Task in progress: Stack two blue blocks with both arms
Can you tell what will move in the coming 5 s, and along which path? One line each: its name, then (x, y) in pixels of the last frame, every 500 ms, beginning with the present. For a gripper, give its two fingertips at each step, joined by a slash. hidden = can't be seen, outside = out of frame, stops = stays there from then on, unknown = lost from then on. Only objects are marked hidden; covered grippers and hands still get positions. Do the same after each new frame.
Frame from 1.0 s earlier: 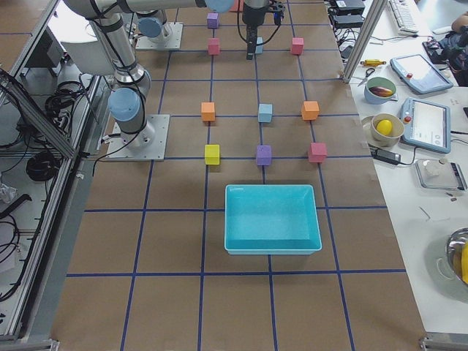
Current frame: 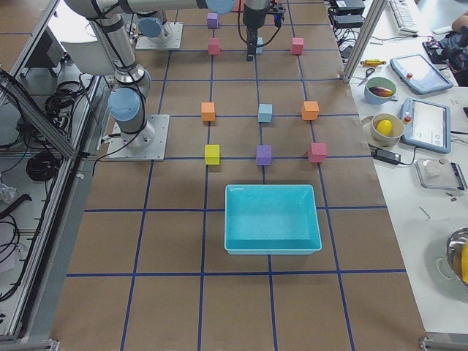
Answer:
light blue block: (265, 113) (265, 113) (265, 113) (265, 113) (265, 112) (266, 110) (268, 90) (264, 80) (260, 76) stops
right gripper: (249, 61)/(251, 56) (254, 75)/(255, 68) (258, 91)/(259, 83) (262, 106)/(262, 97) (266, 118)/(266, 109) (267, 115)/(267, 106) (268, 93)/(268, 86) (264, 82)/(264, 76) (263, 79)/(263, 72) (267, 78)/(268, 71) (268, 77)/(269, 69)
left gripper: (253, 34)/(253, 29) (255, 38)/(255, 33) (257, 40)/(257, 34) (258, 42)/(258, 36) (259, 44)/(259, 38) (258, 46)/(258, 41) (259, 41)/(259, 35) (259, 37)/(259, 32) (258, 36)/(258, 31) (259, 40)/(259, 35) (260, 47)/(260, 42)

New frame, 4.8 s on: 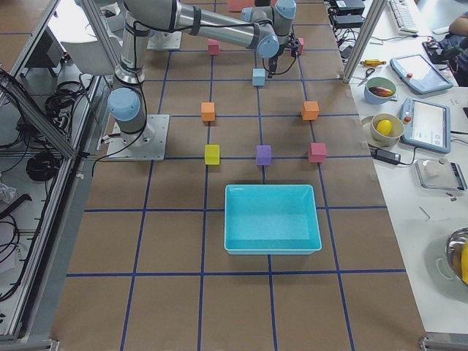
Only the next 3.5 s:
right gripper: (270, 78)/(271, 70) (266, 76)/(267, 69) (262, 74)/(263, 67) (261, 72)/(262, 65) (261, 70)/(261, 63) (260, 68)/(261, 61) (259, 65)/(260, 59) (259, 64)/(260, 57)
left gripper: (260, 42)/(260, 37) (260, 52)/(260, 47) (261, 62)/(261, 57) (261, 65)/(261, 60) (260, 67)/(260, 61) (260, 68)/(260, 62) (259, 63)/(259, 57) (259, 59)/(259, 53)

